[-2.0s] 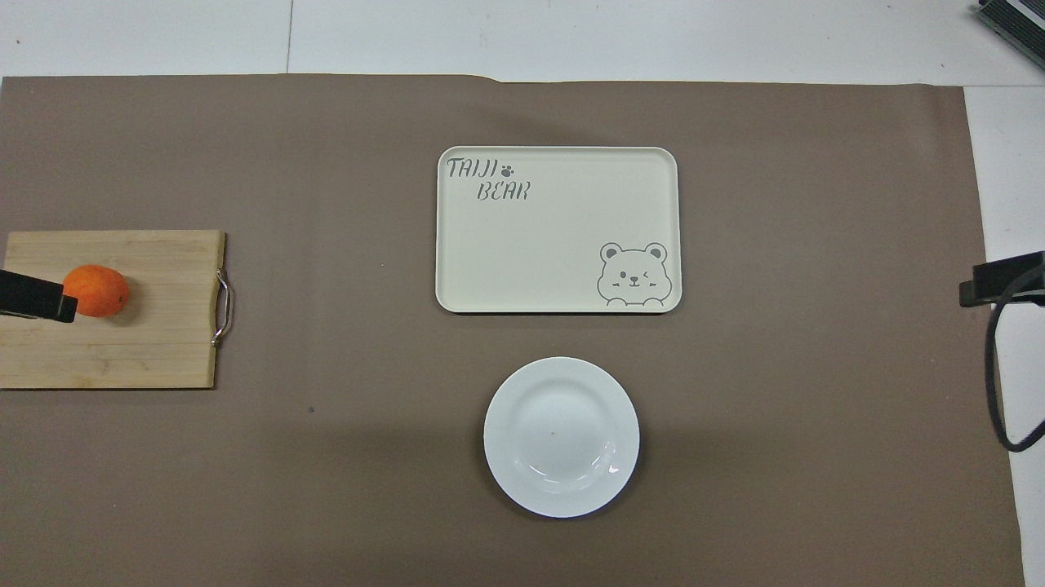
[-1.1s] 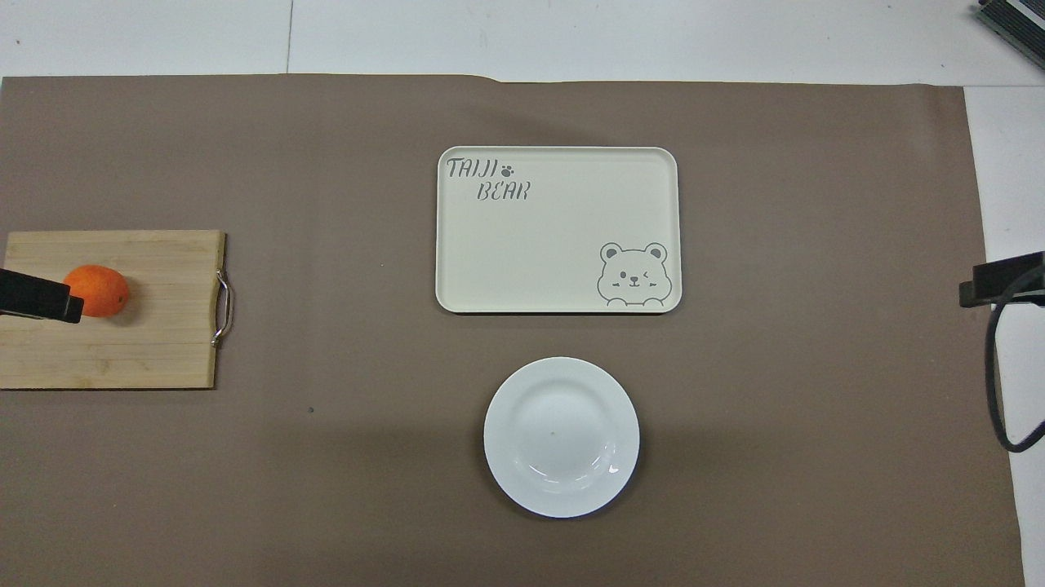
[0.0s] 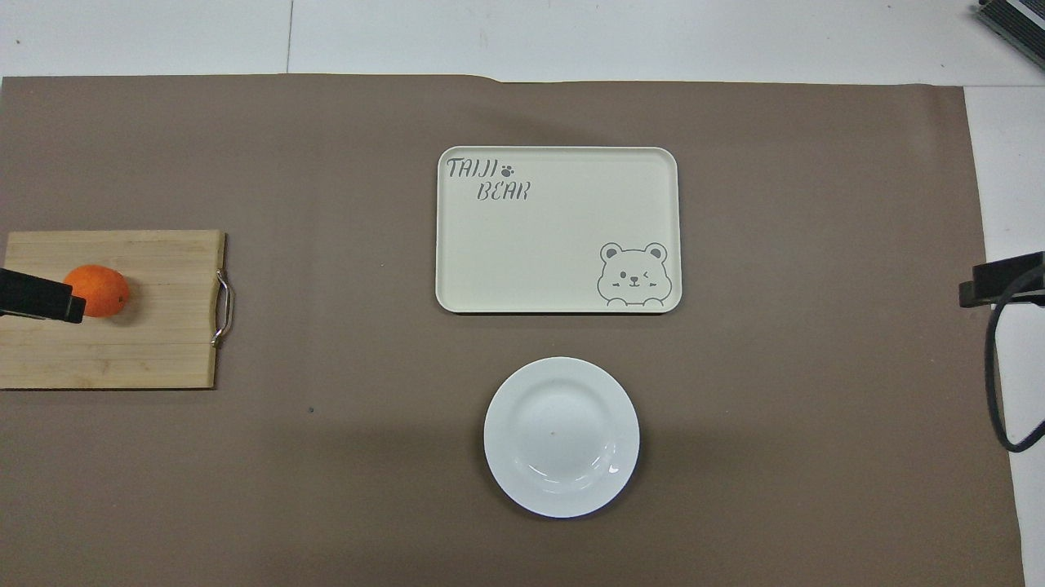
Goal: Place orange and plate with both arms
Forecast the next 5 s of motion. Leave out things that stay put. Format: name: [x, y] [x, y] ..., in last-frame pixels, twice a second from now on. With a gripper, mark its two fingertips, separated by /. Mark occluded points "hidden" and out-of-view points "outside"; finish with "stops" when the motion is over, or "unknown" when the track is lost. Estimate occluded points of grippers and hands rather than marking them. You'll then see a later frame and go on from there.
orange: [95, 290] [95, 290] [95, 290] [95, 290] [95, 290] [95, 290] [95, 290] [95, 290] [93, 290] [95, 286] [128, 270]
robot's left gripper: [68, 309]/outside [69, 309]/outside [75, 304]/outside [70, 267]/outside [48, 237]/outside [65, 250]/outside [90, 260]/[24, 252] [112, 278]/[52, 271] [120, 292]/[65, 285] [115, 288]/[66, 281] [156, 271]/[108, 258]

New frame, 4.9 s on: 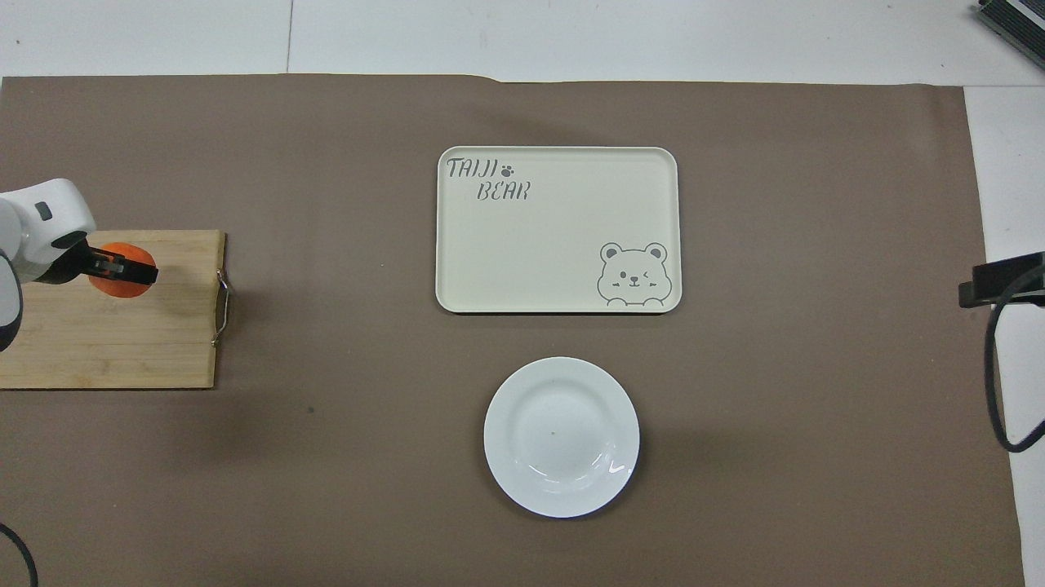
orange: [121, 271] [166, 267] [231, 272] [295, 289] [345, 305] [390, 323] [433, 342] hidden hidden hidden hidden
robot's left gripper: [146, 273]/[97, 261] [186, 271]/[138, 254] [266, 273]/[215, 259] [325, 291]/[271, 279] [377, 304]/[322, 295] [420, 321]/[365, 312] [462, 340]/[407, 331] [558, 405]/[505, 395] [580, 420]/[530, 409] [590, 432]/[541, 421] [596, 424]/[535, 412]

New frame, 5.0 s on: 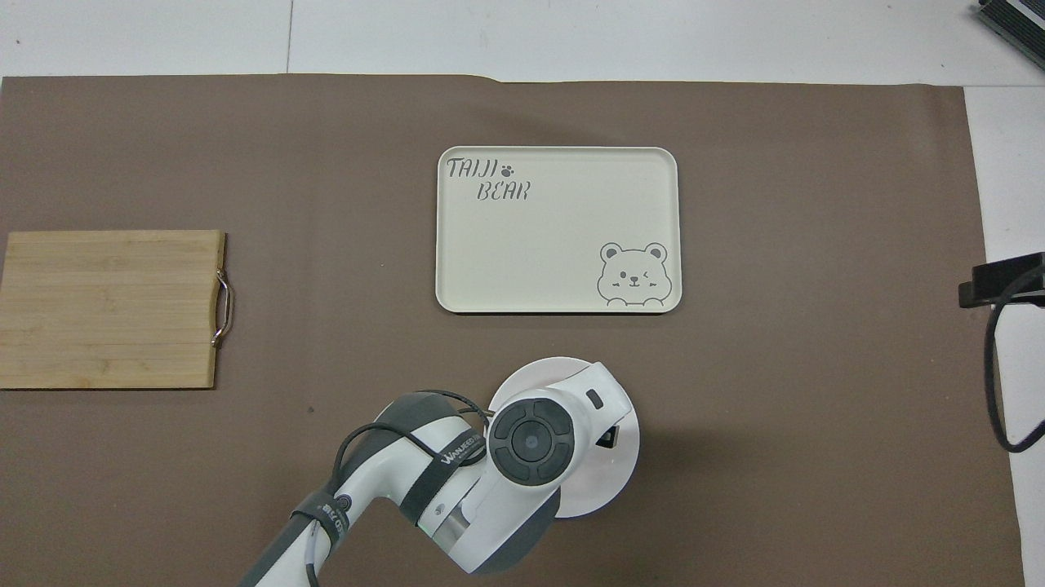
robot's left gripper: [595, 426]/[535, 414] [562, 347]/[497, 341] [428, 272]/[356, 267] [263, 279]/[180, 264] [97, 312]/outside [43, 311]/outside stops

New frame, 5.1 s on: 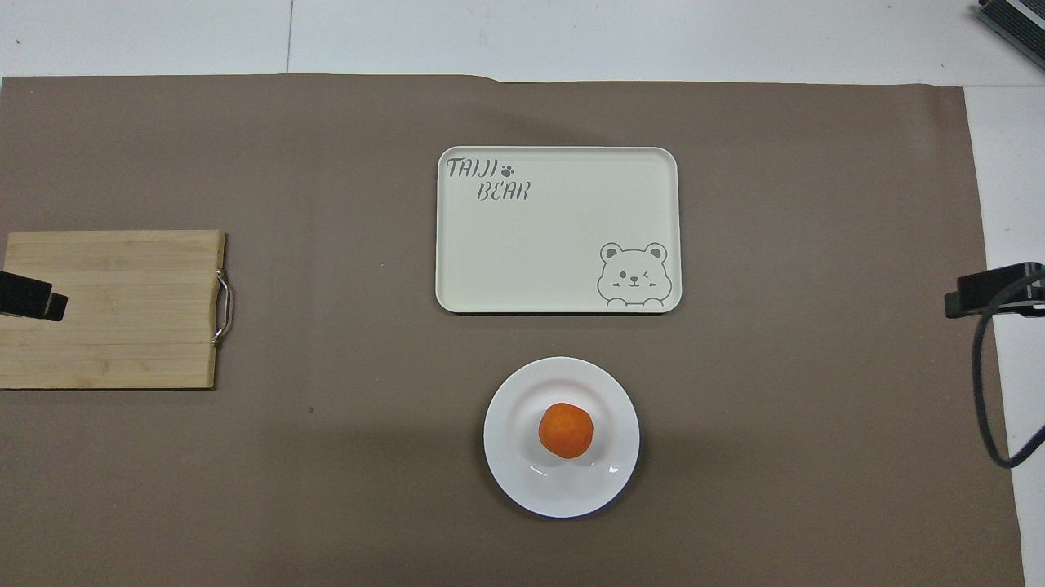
orange: [565, 430] [565, 430] [565, 430] [565, 430] [565, 430] [565, 430] [565, 430] [562, 430] [551, 426] [537, 395] [537, 358]
white plate: [562, 437] [562, 437] [562, 437] [562, 437] [562, 437] [562, 437] [562, 437] [559, 437] [551, 434] [544, 420] [539, 396]
robot's right gripper: outside/[955, 307] [929, 306]/[850, 304] [746, 330]/[689, 316] [688, 382]/[642, 365] [672, 403]/[635, 392] [653, 414]/[624, 406] [639, 422]/[609, 413] [630, 432]/[600, 422] [612, 428]/[602, 425] [605, 416]/[603, 415] [599, 385]/[597, 384]

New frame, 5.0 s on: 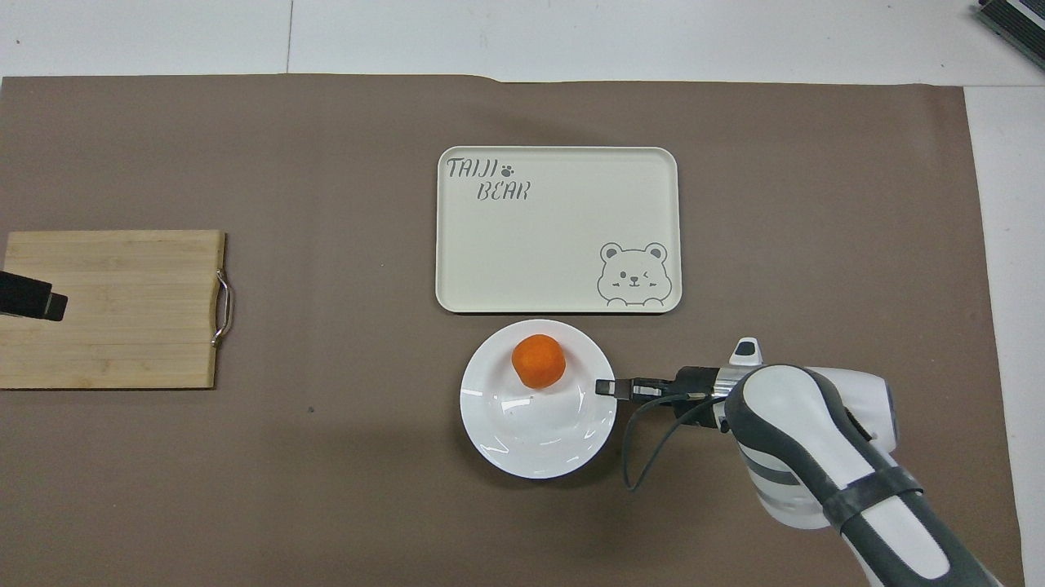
orange: [537, 360] [532, 317] [565, 228] [565, 174] [566, 170] [560, 188] [554, 197] stops
white plate: [539, 398] [536, 357] [557, 269] [558, 211] [559, 204] [554, 222] [551, 230] stops
robot's right gripper: [599, 386]/[598, 386] [602, 345]/[600, 345] [628, 263]/[627, 262] [616, 201]/[615, 199] [628, 205]/[627, 204] [614, 222]/[613, 221] [614, 227]/[606, 223] [680, 204]/[640, 203] [721, 192]/[672, 189] [770, 244]/[710, 239] [844, 293]/[778, 288]

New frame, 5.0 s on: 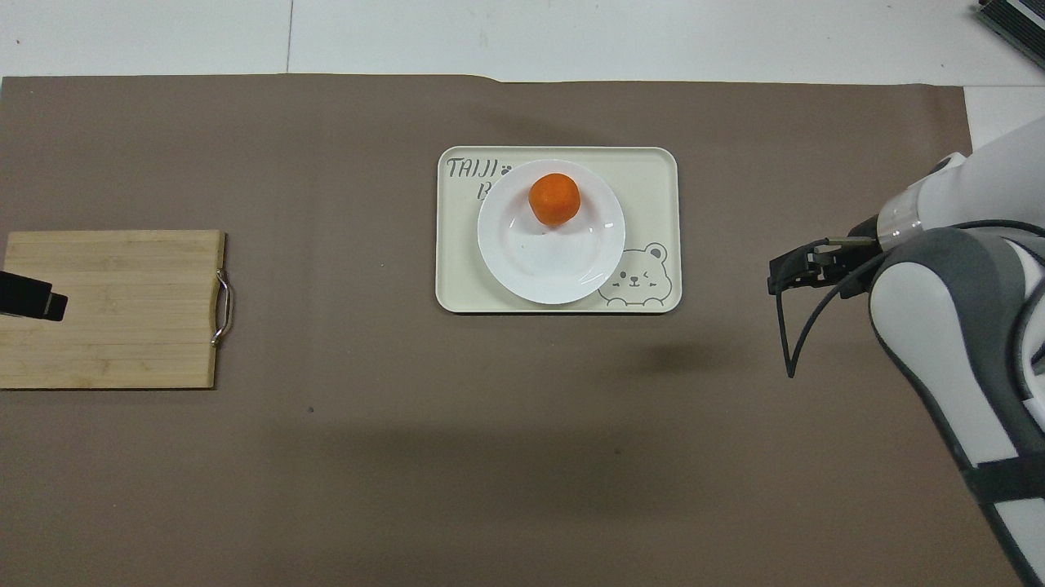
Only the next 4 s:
robot's right gripper: [841, 291]/[775, 286] [924, 321]/[851, 313] [975, 319]/[895, 311] [1018, 305]/[925, 302] [1021, 302]/[927, 299] [1029, 302]/[934, 299] [1036, 305]/[942, 301] stops

